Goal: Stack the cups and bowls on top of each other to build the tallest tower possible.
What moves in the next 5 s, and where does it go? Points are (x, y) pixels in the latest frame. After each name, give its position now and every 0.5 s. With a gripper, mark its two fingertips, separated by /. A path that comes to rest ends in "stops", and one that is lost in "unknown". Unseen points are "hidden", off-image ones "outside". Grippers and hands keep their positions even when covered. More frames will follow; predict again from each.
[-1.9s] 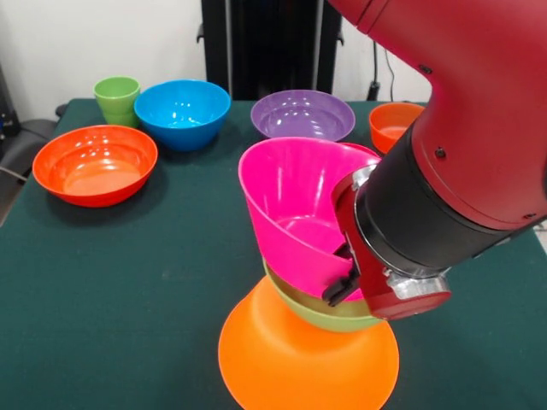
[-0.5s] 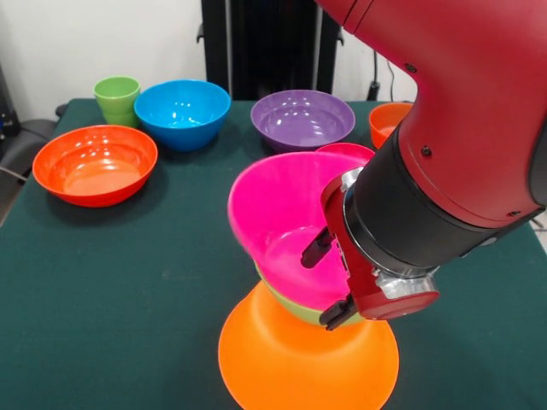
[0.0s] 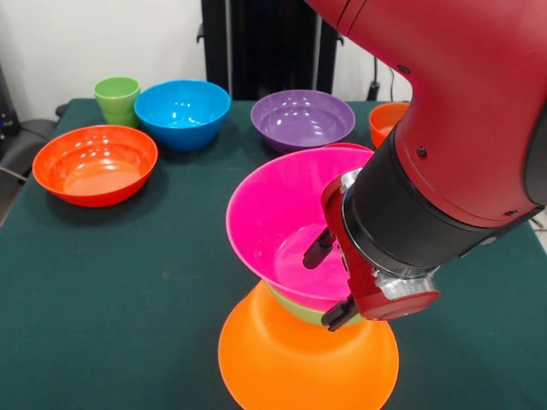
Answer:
large pink bowl: (331, 229) (331, 229) (331, 228) (331, 226) (328, 222) (324, 215) (322, 211) (319, 214) (315, 225) (312, 237) (312, 239)
light green bowl: (327, 276) (327, 276) (327, 276) (326, 275) (324, 271) (321, 264) (320, 260) (317, 263) (311, 272) (307, 282) (306, 284)
gripper: (325, 318)/(311, 274) (334, 319)/(319, 275) (370, 341)/(351, 298) (382, 358)/(363, 316) (364, 350)/(346, 308) (328, 337)/(314, 295) (317, 332)/(304, 291) (316, 333)/(304, 292) (307, 344)/(294, 301) (290, 357)/(280, 312) (292, 356)/(285, 310)

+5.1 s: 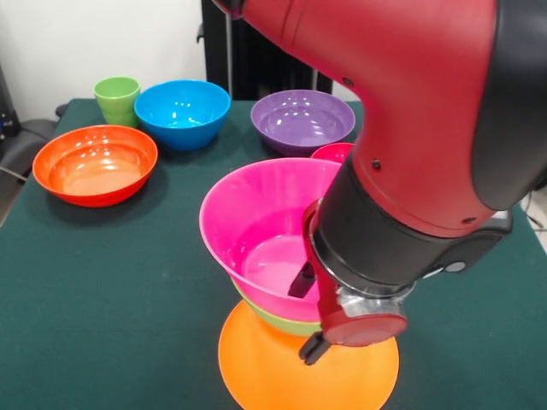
gripper: (300, 352)/(292, 307) (350, 332)/(338, 288) (398, 291)/(383, 249) (428, 220)/(411, 182) (487, 127)/(463, 99) (544, 126)/(512, 104) (545, 191)/(512, 168) (488, 223)/(461, 198) (447, 248)/(424, 223) (437, 256)/(417, 232) (457, 234)/(438, 211)

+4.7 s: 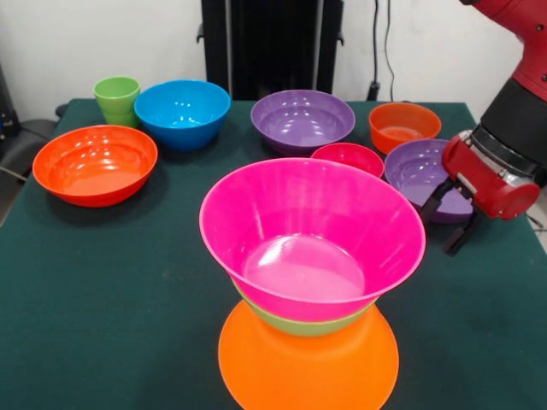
gripper: (443, 250)/(424, 226) (465, 222)/(446, 200) (478, 207)/(460, 186) (476, 220)/(460, 199) (464, 243)/(451, 222) (462, 248)/(449, 227) (463, 248)/(450, 226) (480, 235)/(466, 214) (501, 219)/(485, 198) (483, 214)/(469, 193) (472, 212)/(459, 191)

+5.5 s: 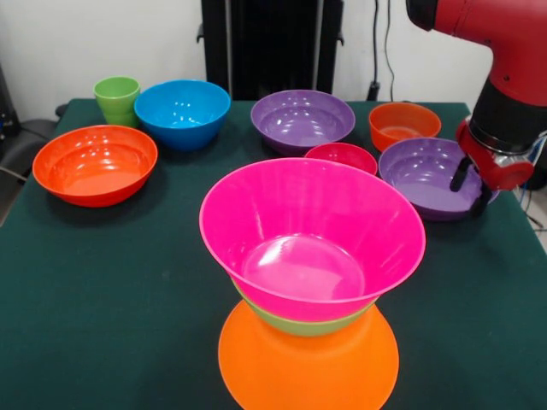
shallow purple bowl: (439, 179) (438, 179) (434, 171) (435, 172) (444, 160) (453, 112) (446, 50) (400, 0) (346, 0) (337, 9) (346, 39)
gripper: (470, 214)/(457, 193) (459, 222)/(447, 201) (448, 219)/(442, 209) (452, 212)/(450, 209) (468, 185)/(468, 185) (482, 128)/(482, 128) (485, 72)/(485, 72) outside outside (336, 25)/(336, 25) (337, 61)/(337, 61)

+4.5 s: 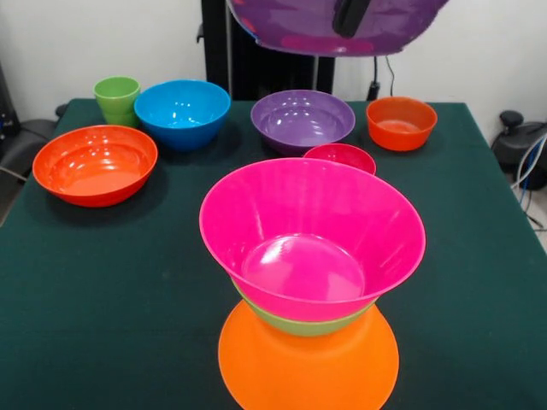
shallow purple bowl: (337, 9) (346, 39) (364, 69) (350, 100) (321, 118) (321, 133) (321, 151) (316, 172) (310, 185) (310, 185) (310, 193)
gripper: (336, 25)/(336, 25) (337, 61)/(337, 61) (365, 92)/(365, 92) (359, 133)/(359, 133) (313, 156)/(313, 156) (315, 172)/(315, 172) (314, 195)/(314, 195) (310, 222)/(310, 222) (305, 235)/(305, 235) stops

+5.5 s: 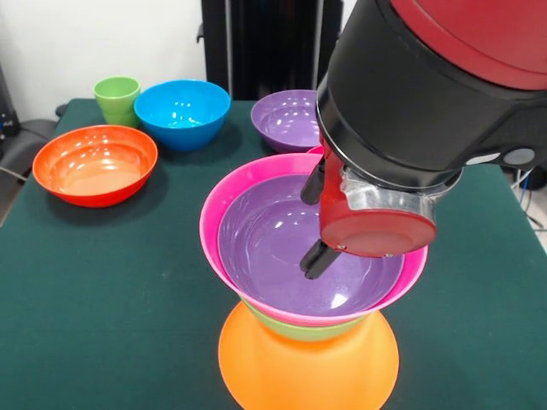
gripper: (305, 263)/(306, 209) (305, 263)/(305, 209) (305, 255)/(306, 202) (291, 191)/(293, 139) (306, 85)/(307, 44) (338, 70)/(321, 37) (234, 99)/(222, 68) (150, 124)/(144, 95) (126, 143)/(123, 116) (115, 156)/(113, 131) (131, 157)/(127, 132)

